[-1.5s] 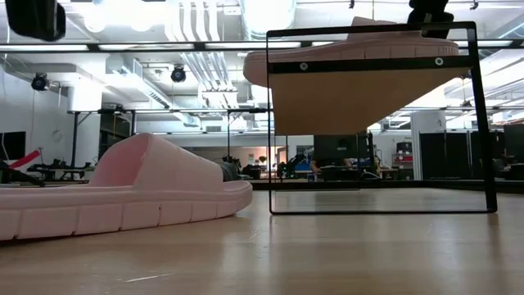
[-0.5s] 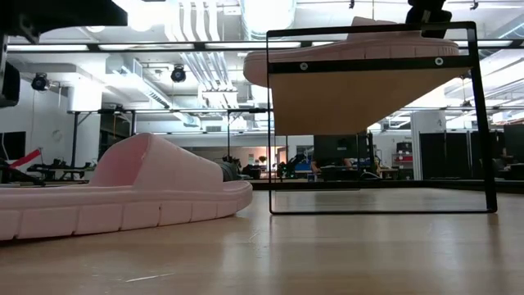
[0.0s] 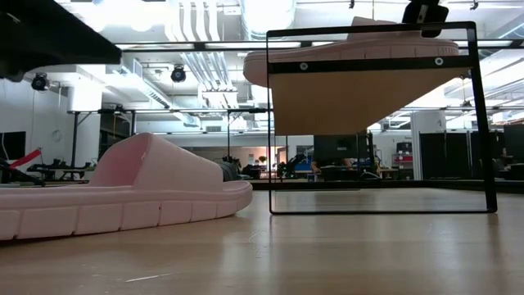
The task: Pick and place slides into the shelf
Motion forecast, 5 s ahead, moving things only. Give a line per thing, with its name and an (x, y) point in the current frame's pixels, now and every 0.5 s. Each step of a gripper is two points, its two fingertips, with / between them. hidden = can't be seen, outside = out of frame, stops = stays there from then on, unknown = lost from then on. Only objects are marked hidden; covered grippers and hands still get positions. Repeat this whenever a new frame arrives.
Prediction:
pink slide: (115, 195) (115, 195) (115, 195) (115, 195) (115, 195) (115, 195) (115, 195) (117, 194) (118, 193) (117, 183) (109, 151)
robot's left gripper: (121, 57)/(121, 57) (110, 90)/(110, 90) (115, 112)/(115, 112) (115, 112)/(115, 112) (118, 127)/(124, 115) (125, 146)/(141, 118) (131, 160)/(148, 134) (143, 163)/(158, 139) (149, 153)/(150, 152) (150, 146)/(150, 146) (134, 106)/(135, 106)

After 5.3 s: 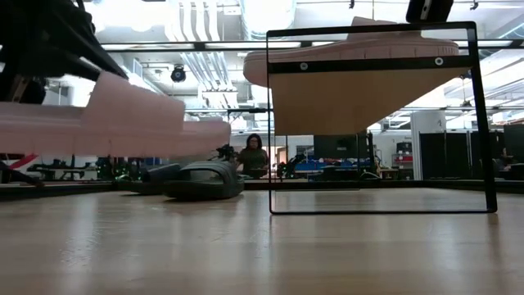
pink slide: (100, 125) (96, 81) (103, 49) (124, 37) (145, 25) (187, 21) (233, 19) (271, 18) (294, 27) (305, 35) (312, 41)
robot's left gripper: (126, 82)/(126, 82) (122, 43)/(122, 43) (119, 24)/(119, 24) (132, 0)/(132, 0) (163, 1)/(163, 1) outside outside outside (294, 5)/(294, 5) (303, 11)/(303, 11) (313, 18)/(313, 18)
robot's right gripper: outside outside outside outside/(386, 9) (381, 1)/(381, 11) (386, 1)/(386, 1) outside outside stops

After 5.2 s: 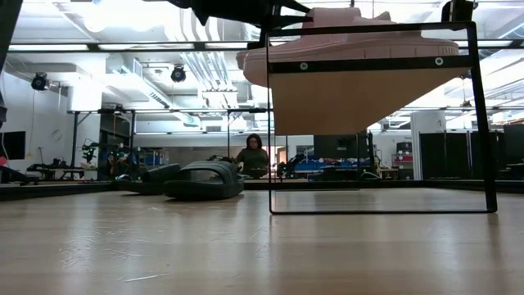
pink slide: (315, 43) (319, 49) (324, 54) (329, 58) (329, 62) (329, 65) (329, 69) (330, 72) (330, 75) stops
robot's left gripper: (315, 18)/(315, 18) (319, 24)/(319, 24) (321, 29)/(321, 29) (340, 34)/(340, 34) (336, 41)/(336, 41) (333, 51)/(333, 51) (332, 56)/(332, 56) (335, 67)/(335, 67) (337, 66)/(337, 64) (334, 72)/(339, 61) (324, 69)/(330, 55)

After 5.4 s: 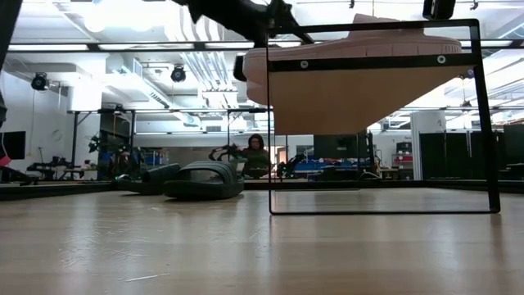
robot's left gripper: (304, 59)/(310, 46) (253, 48)/(260, 37) (223, 55)/(229, 43) (213, 52)/(218, 41) (191, 77)/(198, 67) (166, 90)/(172, 80) (154, 113)/(161, 104) (134, 133)/(144, 125) (134, 152)/(143, 143) (130, 156)/(138, 148) (136, 158)/(144, 150)

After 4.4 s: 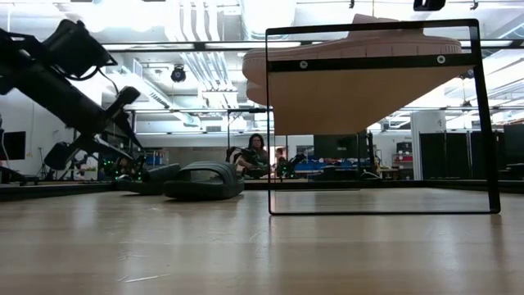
black slide: (161, 181) (161, 181) (161, 181) (163, 181) (166, 180) (173, 177) (180, 169) (185, 153) (192, 126) (200, 95) (208, 68)
robot's left gripper: (130, 156)/(139, 147) (136, 157)/(144, 149) (139, 166)/(147, 158) (146, 171)/(154, 163) (152, 172)/(159, 164) (165, 168)/(170, 162) (171, 158)/(171, 158) (175, 136)/(175, 136) (179, 116)/(179, 116) (187, 81)/(187, 81) (194, 54)/(194, 54)

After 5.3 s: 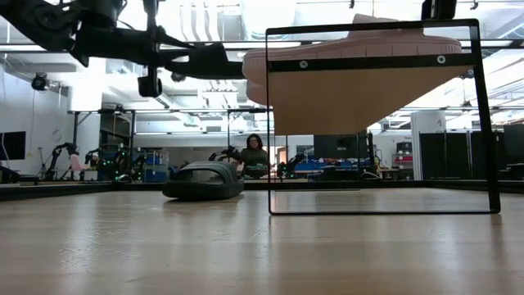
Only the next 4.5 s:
black slide: (212, 64) (233, 61) (253, 58) (271, 61) (280, 63) hidden hidden hidden (298, 102) (298, 103)
robot's left gripper: (198, 51)/(198, 51) (213, 43)/(213, 43) (240, 45)/(240, 45) (260, 46)/(260, 46) (276, 61)/(276, 61) (279, 71)/(279, 71) (285, 78)/(285, 78) (293, 85)/(293, 85) (292, 91)/(292, 91) (291, 93)/(291, 93)

